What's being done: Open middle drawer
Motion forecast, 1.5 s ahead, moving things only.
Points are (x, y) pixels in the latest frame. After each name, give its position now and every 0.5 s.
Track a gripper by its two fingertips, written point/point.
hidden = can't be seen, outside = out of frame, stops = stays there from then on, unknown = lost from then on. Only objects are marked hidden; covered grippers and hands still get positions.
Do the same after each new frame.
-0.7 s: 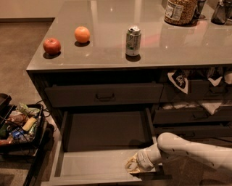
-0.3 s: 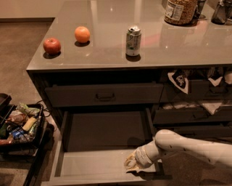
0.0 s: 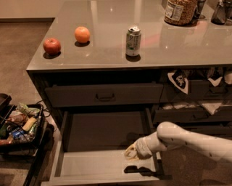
robot gripper: (125, 154)/(126, 157) (134, 139)/(135, 142) (143, 130)/(143, 133) (146, 131)/(146, 134)

